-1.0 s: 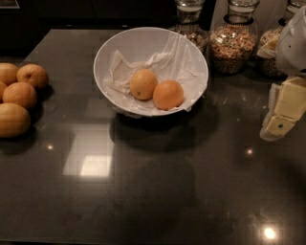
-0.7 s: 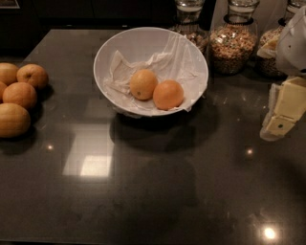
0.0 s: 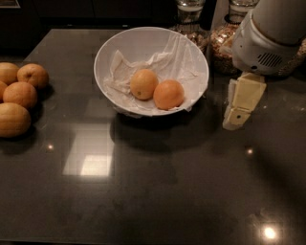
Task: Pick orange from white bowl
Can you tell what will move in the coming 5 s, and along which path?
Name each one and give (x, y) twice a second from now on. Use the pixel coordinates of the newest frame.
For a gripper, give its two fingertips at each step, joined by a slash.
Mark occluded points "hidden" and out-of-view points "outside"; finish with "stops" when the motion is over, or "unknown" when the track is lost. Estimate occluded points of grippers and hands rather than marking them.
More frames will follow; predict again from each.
robot gripper: (229, 127)/(221, 51) (211, 114)/(204, 44) (196, 107)/(191, 49) (182, 103)/(179, 59) (168, 99)/(168, 68) (166, 103)/(167, 72) (163, 108)/(164, 78) (162, 110)/(163, 82) (162, 111)/(164, 86) (162, 111)/(164, 86) (162, 106)/(164, 82)

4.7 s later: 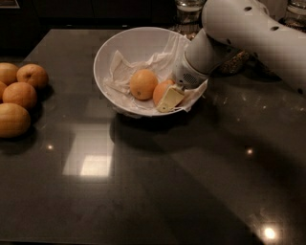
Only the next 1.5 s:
orange: (168, 94) (168, 87) (169, 81) (169, 76)
robot gripper: (162, 111)/(164, 87) (163, 104)/(165, 80) (164, 98)/(165, 74) (164, 94)/(165, 70)

